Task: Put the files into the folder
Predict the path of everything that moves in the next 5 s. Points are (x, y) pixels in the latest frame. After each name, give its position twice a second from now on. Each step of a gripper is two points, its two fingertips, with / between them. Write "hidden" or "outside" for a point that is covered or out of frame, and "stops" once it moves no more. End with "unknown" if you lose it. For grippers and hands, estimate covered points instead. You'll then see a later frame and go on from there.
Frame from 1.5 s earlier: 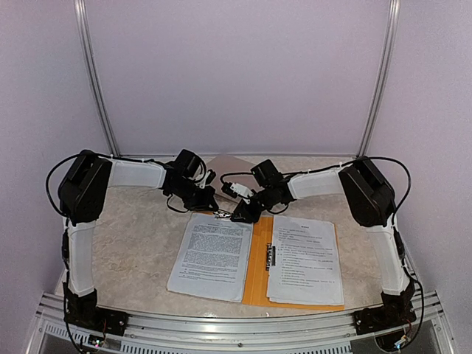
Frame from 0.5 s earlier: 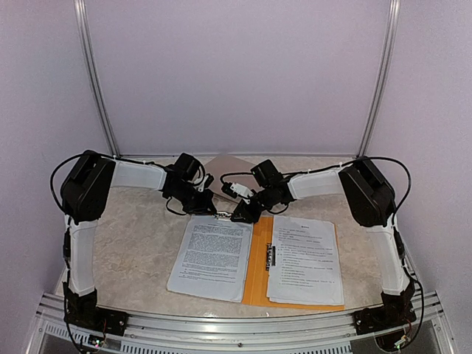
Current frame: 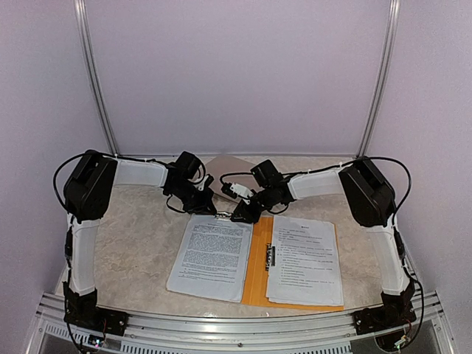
robot's left gripper: (214, 214)/(214, 214) (214, 213)/(214, 213) (214, 213)/(214, 213) (214, 212)/(214, 212) (214, 213)/(214, 213) (214, 213)/(214, 213) (214, 212)/(214, 212) (214, 212)/(214, 212) (214, 212)/(215, 211) (206, 211)/(211, 209) (195, 210)/(204, 205)

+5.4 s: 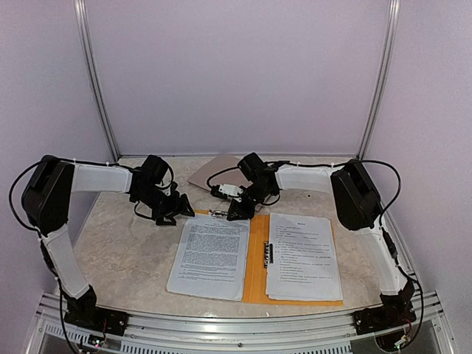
robot's left gripper: (176, 222)/(193, 214) (170, 236)/(188, 226) (177, 242)/(196, 233) (180, 242)/(199, 233) (184, 241)/(201, 231) (188, 241)/(202, 231) (195, 243)/(207, 231) (187, 244)/(201, 233) (167, 245)/(188, 233) (161, 248)/(183, 233) (161, 248)/(183, 233)
robot's right gripper: (229, 220)/(231, 215) (232, 224)/(239, 209) (264, 211)/(287, 200) (310, 238)/(335, 239) (319, 236)/(341, 242) (316, 229)/(334, 236) (313, 228)/(329, 235) (312, 228)/(329, 236) (292, 221)/(313, 220) (215, 276)/(228, 252) (211, 305)/(213, 277)

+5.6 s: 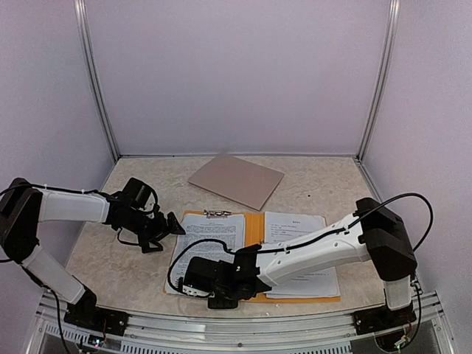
orange folder: (253, 255) (254, 252) (257, 247) (257, 246) (257, 245) (255, 242) (244, 239) (215, 236) (206, 239) (217, 246) (221, 249)
densely printed paper stack: (207, 255) (209, 252) (214, 245) (214, 244) (214, 241) (212, 233) (201, 225) (174, 223) (167, 221) hidden hidden
sparsely printed paper stack: (298, 254) (299, 251) (302, 246) (302, 245) (303, 245) (300, 245) (287, 247) (250, 246) (226, 248) hidden hidden
robot's left gripper: (163, 247)/(184, 232) (165, 247)/(186, 232) (165, 246)/(187, 231) (174, 248)/(194, 231) (188, 247)/(200, 234) (191, 237)/(195, 232) (181, 218)/(181, 218) (151, 213)/(151, 213) (172, 210)/(181, 208) (221, 202)/(243, 197) (181, 217)/(207, 208)
robot's right gripper: (216, 299)/(217, 277) (220, 294)/(219, 283) (223, 283)/(223, 282) (224, 279)/(224, 279) (225, 279)/(225, 278) (222, 291)/(225, 270) (210, 288)/(220, 255) (228, 265)/(245, 234) (264, 232)/(289, 217) (266, 233)/(290, 224) (269, 229)/(292, 223)

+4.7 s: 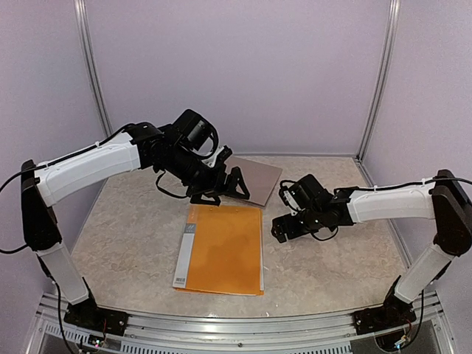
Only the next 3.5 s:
robot's left gripper: (220, 203)/(248, 197) (170, 230)/(195, 219) (181, 236)/(205, 225) (193, 237)/(217, 225) (183, 225)/(208, 214) (138, 192)/(166, 185) (116, 163)/(144, 161) (120, 168)/(148, 167)
robot's right gripper: (273, 232)/(297, 224) (260, 232)/(283, 228) (249, 237)/(269, 235) (245, 234)/(264, 232) (254, 225)/(276, 219) (285, 184)/(314, 176) (308, 171)/(339, 163) (309, 173)/(340, 166)

